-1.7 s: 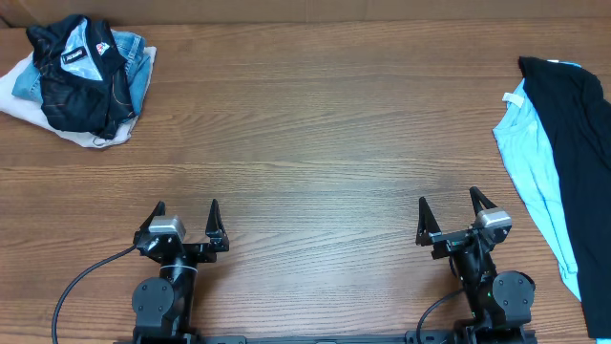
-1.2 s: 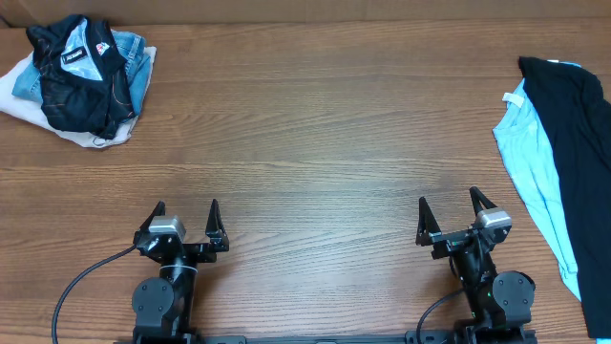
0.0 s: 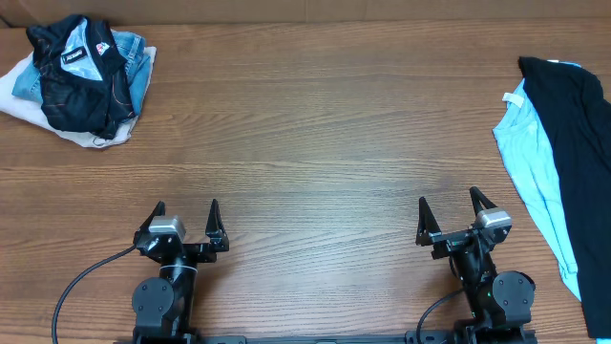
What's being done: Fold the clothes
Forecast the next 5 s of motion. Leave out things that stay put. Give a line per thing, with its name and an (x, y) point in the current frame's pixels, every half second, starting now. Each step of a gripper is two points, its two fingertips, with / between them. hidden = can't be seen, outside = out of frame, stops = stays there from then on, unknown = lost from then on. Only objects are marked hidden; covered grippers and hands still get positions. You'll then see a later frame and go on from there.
robot's right gripper: (421, 200)/(470, 189) (421, 200)/(470, 190) (421, 200)/(470, 190) (421, 200)/(470, 190) (421, 200)/(470, 190) (421, 200)/(470, 189) (421, 200)/(470, 189) (414, 203)/(462, 187) (398, 228)/(438, 190) (428, 184)/(482, 157) (484, 66)/(538, 72)

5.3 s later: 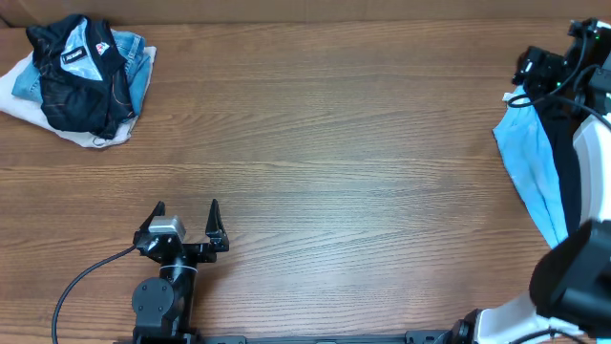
black t-shirt: (586, 174) (586, 174) (586, 174) (586, 174) (586, 174) (587, 174) (588, 173) (562, 163) (489, 146) (431, 140) (383, 143)
robot's right gripper: (522, 62)/(569, 76) (552, 93)/(597, 110) (548, 107)/(585, 118) (552, 117)/(568, 122) (546, 115)/(574, 123) (556, 122)/(574, 128) (570, 122)/(570, 122) (582, 77)/(582, 77) (466, 33)/(466, 33) (283, 94)/(283, 94) (242, 129)/(275, 117)

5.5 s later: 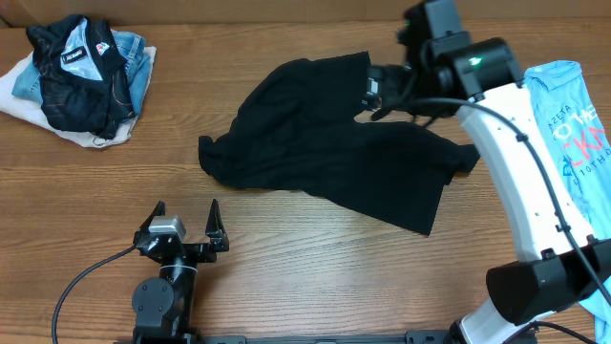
black t-shirt: (334, 145) (334, 145) (334, 145) (334, 145) (334, 145) (334, 145) (335, 148) (335, 153) (336, 158) stops
robot's left gripper: (163, 204)/(212, 200) (163, 204)/(212, 200) (163, 204)/(212, 200) (163, 204)/(212, 200) (163, 204)/(212, 200) (163, 204)/(212, 200) (163, 204)/(212, 200) (163, 204)/(212, 200) (164, 204)/(213, 200) (196, 197)/(241, 208) (202, 161)/(248, 166)
robot's right gripper: (370, 104)/(419, 108) (402, 144)/(445, 167) (404, 161)/(436, 190) (423, 152)/(451, 185) (423, 165)/(450, 198) (421, 161)/(446, 193) (429, 178)/(441, 194) (446, 190)/(446, 191) (444, 226)/(444, 226) (445, 232)/(445, 232) (444, 225)/(444, 226)

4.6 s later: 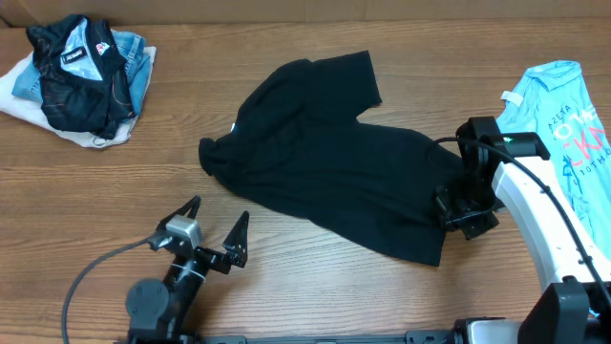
robot's left gripper: (198, 198)/(243, 210) (217, 144)/(260, 151) (264, 144)/(310, 144) (248, 146)/(291, 142) (256, 150)/(284, 148) (262, 151)/(277, 151) (264, 157)/(265, 157) (243, 128)/(243, 128) (179, 169)/(180, 169) (161, 173)/(161, 172) (168, 171)/(169, 171)
robot's right gripper: (444, 230)/(445, 230) (444, 225)/(444, 226) (443, 221)/(443, 223) (443, 221)/(444, 223) (442, 221)/(444, 223) (442, 221)/(444, 223) (443, 222)/(443, 222) (455, 234)/(455, 234) (464, 238)/(465, 238) (472, 239)/(473, 241) (472, 235)/(479, 245)

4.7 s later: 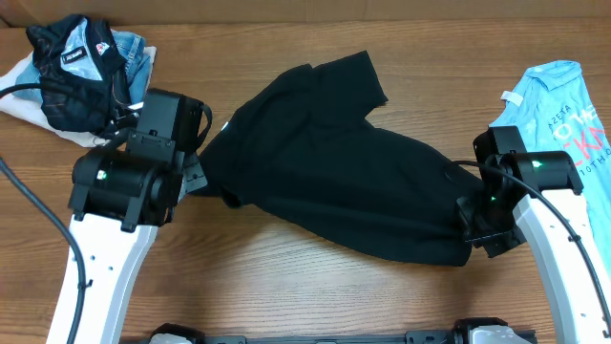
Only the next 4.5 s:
robot's left gripper: (163, 172)/(163, 172) (170, 171)/(170, 170) (170, 172)/(170, 172) (170, 172)/(170, 171) (170, 171)/(170, 171) (170, 170)/(170, 170) (170, 170)/(170, 170) (171, 172)/(171, 171) (174, 163)/(174, 163) (175, 165)/(175, 165)
robot's right gripper: (473, 239)/(474, 241) (471, 225)/(487, 248) (466, 221)/(491, 254) (426, 214)/(455, 238) (419, 220)/(445, 236) (421, 227)/(438, 235) (432, 238)/(432, 238) (457, 255)/(457, 255) (472, 292)/(472, 292) (471, 280)/(471, 281)

